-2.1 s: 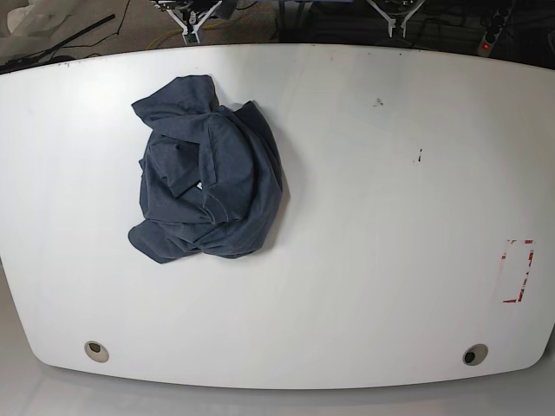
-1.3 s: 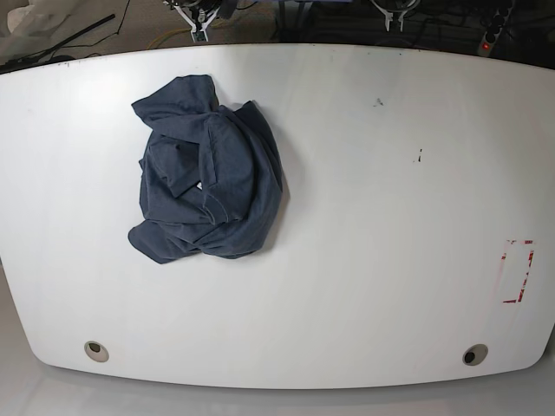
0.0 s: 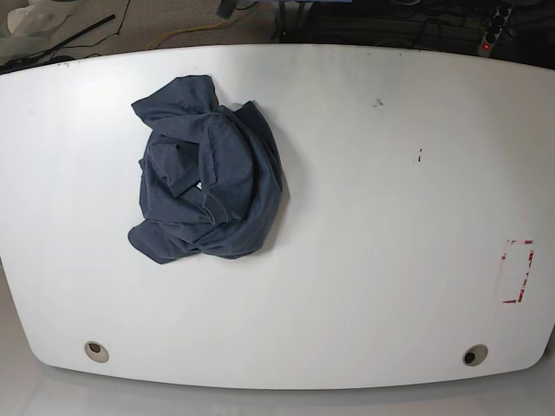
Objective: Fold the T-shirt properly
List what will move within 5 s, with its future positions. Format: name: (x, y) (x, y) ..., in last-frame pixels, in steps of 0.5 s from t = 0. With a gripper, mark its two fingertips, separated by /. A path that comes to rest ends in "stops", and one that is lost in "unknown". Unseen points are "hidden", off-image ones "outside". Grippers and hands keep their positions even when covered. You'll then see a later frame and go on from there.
dark blue T-shirt: (208, 172) (208, 172) (208, 172) (208, 172) (208, 172) (208, 172) (208, 172) (209, 172) (208, 183) (197, 236) (188, 297)
robot's left gripper: outside (456, 23)/(425, 17) (452, 57)/(420, 54) (454, 68)/(422, 66) (454, 78)/(422, 76) (455, 82)/(423, 80) (455, 83)/(423, 81) (456, 85)/(423, 83) (430, 108)/(399, 106) (363, 134)/(332, 123) (307, 151)/(277, 135)
robot's right gripper: outside (184, 22)/(177, 23) (180, 85)/(171, 87) (211, 122)/(185, 135) (193, 182)/(166, 193) (216, 195)/(191, 206) (220, 190)/(196, 200) (239, 195)/(238, 196) (200, 258)/(199, 259) (147, 362)/(145, 364) outside

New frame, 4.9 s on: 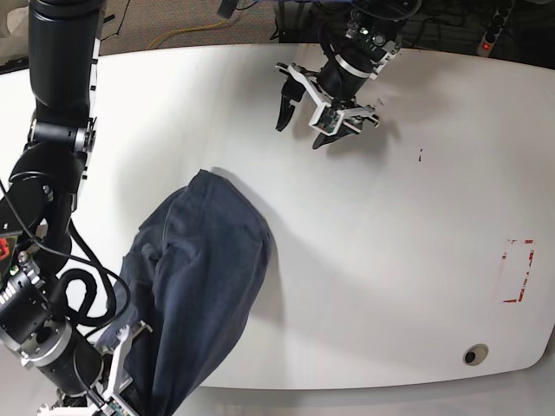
dark blue T-shirt: (191, 290) (177, 322) (194, 322) (212, 322) (213, 322) (211, 321) (209, 321) (208, 321) (208, 321) (210, 323) (214, 325)
robot's left gripper: (314, 149)/(284, 134) (298, 167)/(269, 151) (280, 198)/(250, 183) (241, 197)/(214, 180) (257, 207)/(229, 195) (272, 222)/(245, 212) (250, 226)/(224, 214) (229, 215)/(203, 200) (246, 229)/(221, 215) (247, 238)/(221, 225) (244, 242)/(243, 241)

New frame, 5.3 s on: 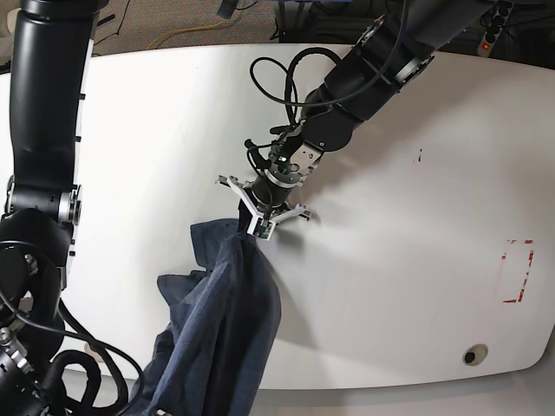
dark blue T-shirt: (216, 326) (233, 315) (244, 305) (252, 297) (254, 297) (252, 301) (250, 305) (293, 313) (339, 321) (331, 303) (308, 278)
robot's left gripper: (245, 239)/(243, 239) (293, 236)/(292, 236) (333, 204)/(325, 202) (340, 202)/(307, 192) (330, 216)/(298, 208) (312, 222)/(284, 212) (309, 223)/(307, 222) (395, 260)/(393, 260) (492, 309)/(490, 308) outside (529, 311)/(527, 311)
robot's right gripper: outside outside outside outside outside outside outside outside outside outside (136, 409)/(134, 411)

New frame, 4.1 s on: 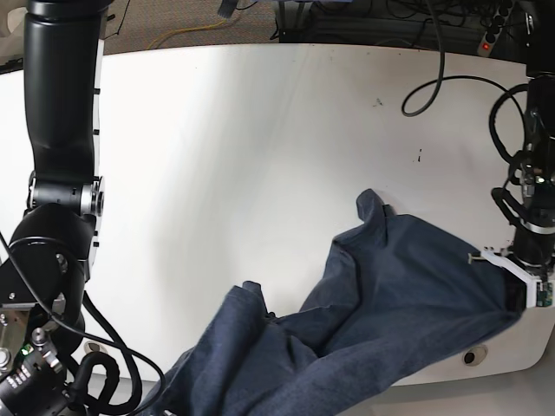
dark blue T-shirt: (349, 322) (326, 298) (304, 273) (298, 235) (306, 198) (309, 176) (312, 170) stops
robot's left gripper: (516, 321)/(514, 321) outside (522, 293)/(520, 293) (492, 205)/(490, 204) (483, 133)/(481, 132) (506, 108)/(504, 108) (507, 108)/(481, 94) (528, 126)/(497, 115) (544, 138)/(514, 129) outside/(533, 124) outside
robot's right gripper: outside outside (127, 387)/(125, 388) (116, 272)/(114, 273) (139, 165)/(138, 166) (148, 125)/(146, 125) (164, 101)/(129, 105) (151, 121)/(122, 121) (145, 182)/(121, 178) (162, 207)/(145, 201) (171, 207)/(165, 205)

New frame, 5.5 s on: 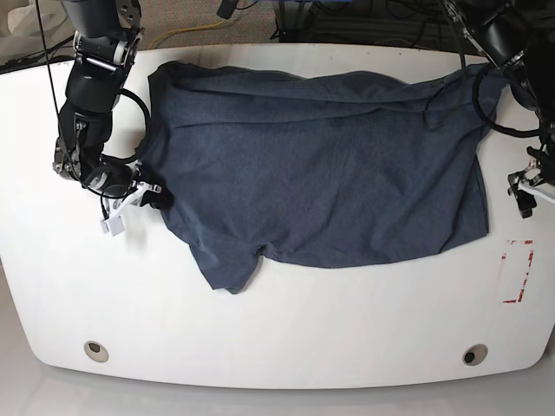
dark blue T-shirt: (314, 166) (314, 166) (314, 166) (311, 167) (323, 217) (343, 301) (360, 358) (341, 318) (304, 245) (293, 204) (296, 184)
robot's left gripper: outside/(529, 217) (515, 218)/(482, 226) (488, 219)/(458, 225) (473, 222)/(471, 222) (494, 249)/(492, 249) outside outside (551, 352)/(549, 351) (495, 240)/(493, 239) (478, 161)/(477, 160) (489, 134)/(479, 128)
robot's right gripper: (167, 205)/(166, 205) (168, 205)/(168, 205) (168, 205)/(168, 205) (164, 214)/(163, 214) (150, 255)/(150, 255) (109, 365)/(108, 365) outside (71, 401)/(71, 401) (96, 251)/(96, 251) (109, 170)/(109, 170) (117, 136)/(112, 137)

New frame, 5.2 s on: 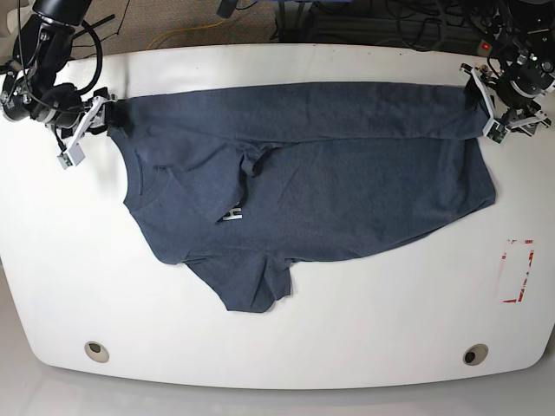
dark blue T-shirt: (297, 178) (308, 173) (308, 173) (310, 173) (315, 172) (324, 173) stops
robot's left gripper: (500, 135)/(472, 117) (531, 154)/(500, 140) (532, 164)/(501, 152) (543, 154)/(512, 142) outside/(526, 148) outside/(535, 156) outside/(528, 118) outside/(540, 179) (529, 187)/(503, 193) (513, 198)/(489, 204) (497, 203)/(495, 203)
robot's right gripper: (123, 126)/(106, 130) (126, 174)/(104, 178) (153, 225)/(132, 225) (166, 224)/(146, 224) (192, 224)/(178, 224) (191, 219)/(190, 219) stops

